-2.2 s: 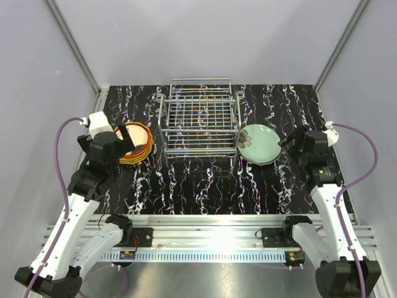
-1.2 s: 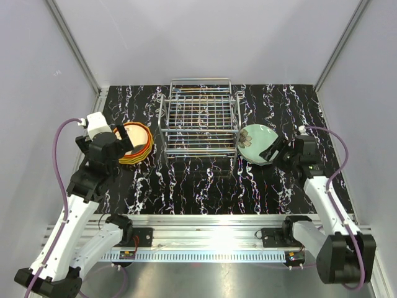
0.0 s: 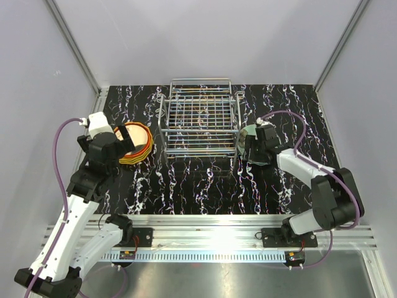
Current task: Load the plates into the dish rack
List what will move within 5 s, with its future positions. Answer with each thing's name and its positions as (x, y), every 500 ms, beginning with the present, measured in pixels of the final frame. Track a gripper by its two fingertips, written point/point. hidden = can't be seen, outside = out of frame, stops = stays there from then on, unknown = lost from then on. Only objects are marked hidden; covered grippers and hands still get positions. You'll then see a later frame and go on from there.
pale green flower plate: (259, 144) (262, 142) (264, 141) (263, 142) (262, 142) (263, 142) (266, 140) (278, 138) stops
white plate with dark lettered rim: hidden (260, 144) (260, 144) (260, 144) (260, 144) (261, 144) (265, 142) (278, 139) stops
teal scalloped plate: (259, 146) (259, 146) (259, 146) (259, 146) (260, 146) (261, 145) (264, 144) (277, 140) stops
robot's right gripper: (244, 156)/(257, 157) (245, 154)/(258, 154) (248, 153)/(257, 154) (248, 155)/(249, 155) (242, 156)/(258, 157) (246, 157)/(265, 157) (248, 155)/(267, 154) (263, 149)/(282, 152) (260, 140)/(279, 142) (256, 141)/(272, 142) (258, 139)/(260, 139)

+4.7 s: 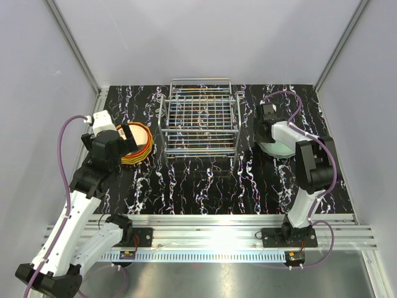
robot's right gripper: (257, 141)/(266, 142) (258, 139)/(259, 139) (262, 134)/(280, 138) (253, 141)/(271, 144) (249, 139)/(261, 140) (258, 138)/(259, 138) (257, 136)/(257, 136) (254, 138)/(266, 137) (258, 140)/(264, 139) (259, 137)/(260, 137) (259, 135)/(260, 134)

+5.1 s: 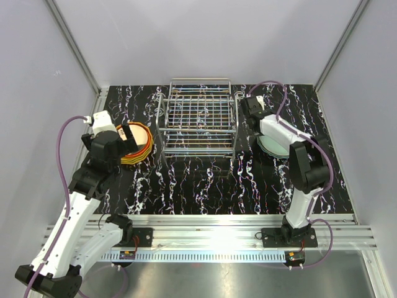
pale green flower plate: (279, 136) (277, 135) (274, 135) (271, 134) (272, 132) (272, 121) (265, 104) (253, 95) (234, 91) (204, 90) (184, 88)
robot's left gripper: (104, 144)/(129, 136) (104, 144)/(129, 136) (104, 144)/(129, 136) (105, 144)/(130, 137) (106, 144)/(131, 137) (107, 144)/(131, 137) (109, 143)/(134, 137) (116, 143)/(141, 139) (119, 143)/(143, 140) stops
robot's right gripper: (259, 134)/(260, 134) (261, 129)/(262, 129) (263, 126)/(264, 126) (265, 123)/(265, 123) (269, 119)/(269, 119) (271, 105)/(271, 105) (268, 89)/(268, 89) (260, 75)/(260, 75) (238, 69)/(238, 69) (207, 68)/(207, 68) (186, 68)/(186, 68)

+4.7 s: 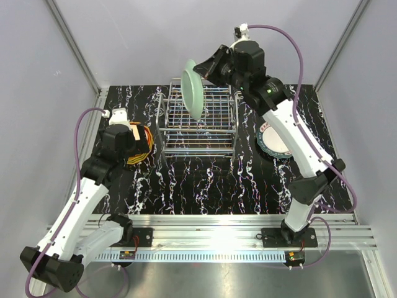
pale green flower plate: (192, 89) (179, 88) (165, 91) (163, 92) (163, 94) (163, 99) (164, 100) (165, 102) (162, 101) stops
robot's right gripper: (196, 68)/(196, 68) (181, 66)/(181, 66) (167, 70)/(167, 70) (165, 72)/(165, 72) (164, 75)/(164, 75) (167, 83)/(167, 83) (168, 84)/(168, 84) (167, 85)/(169, 87) (164, 80)/(168, 82) (183, 91)/(193, 94) (245, 129)/(260, 133)

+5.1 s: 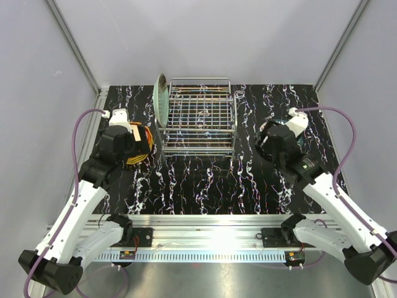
robot's right gripper: (260, 134)/(276, 140) (259, 138)/(276, 144) (256, 131)/(271, 136) (254, 134)/(268, 137) (257, 136)/(265, 137) (257, 135)/(263, 136) (258, 129)/(261, 130) (269, 110)/(269, 110) (255, 130)/(274, 133) (254, 139)/(271, 140) (257, 139)/(265, 139)

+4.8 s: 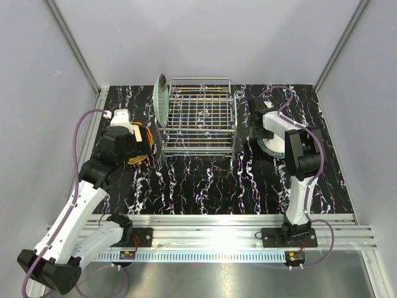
white plate with dark lettered rim: (279, 138) (274, 137) (274, 136) (274, 127) (274, 118) (263, 102) (244, 81) (190, 88) (171, 98) (170, 101) (169, 103)
robot's right gripper: (256, 139)/(268, 139) (254, 137)/(260, 136) (254, 133)/(257, 133) (258, 117)/(258, 117) (262, 111)/(262, 111) (268, 94)/(268, 94) (245, 73)/(245, 73) (190, 81)/(190, 81) (172, 91)/(172, 91) (172, 92)/(172, 92) (170, 95)/(171, 95)

